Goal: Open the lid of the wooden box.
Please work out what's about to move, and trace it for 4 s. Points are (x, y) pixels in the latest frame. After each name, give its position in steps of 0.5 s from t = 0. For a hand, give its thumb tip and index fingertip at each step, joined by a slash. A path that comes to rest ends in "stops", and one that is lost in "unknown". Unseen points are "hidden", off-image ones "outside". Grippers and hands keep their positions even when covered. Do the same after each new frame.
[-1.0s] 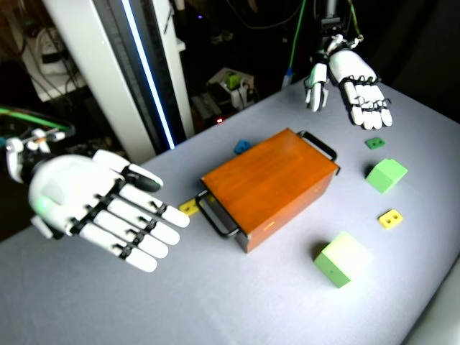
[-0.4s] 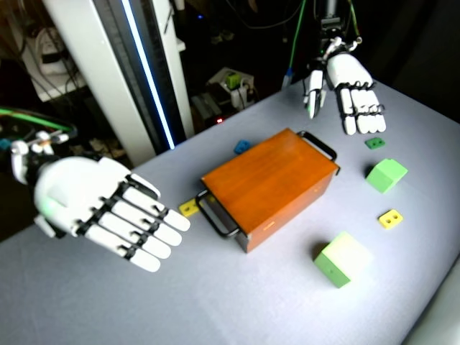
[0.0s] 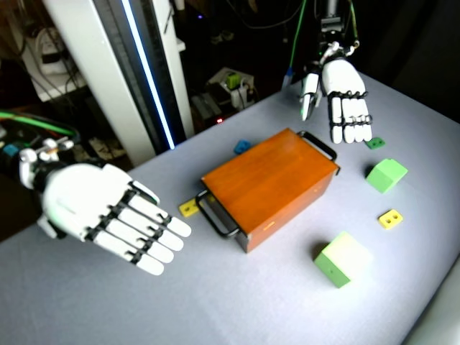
wooden box with hinged lid: (269, 188) (269, 188) (269, 188) (270, 186) (272, 184) (274, 181) (284, 185) (301, 218) (300, 220)
left robot hand: (157, 202)/(188, 231) (163, 202)/(198, 230) (168, 204)/(205, 232) (172, 200)/(209, 227) (175, 195)/(214, 221) (178, 190)/(218, 216) (183, 194)/(220, 224) (193, 210)/(235, 236) (194, 196)/(234, 213)
right robot hand: (304, 119)/(337, 141) (299, 120)/(327, 145) (297, 120)/(325, 147) (297, 118)/(325, 143) (296, 116)/(325, 139) (296, 114)/(326, 136) (311, 115)/(350, 133) (322, 126)/(362, 139) (318, 118)/(364, 128)

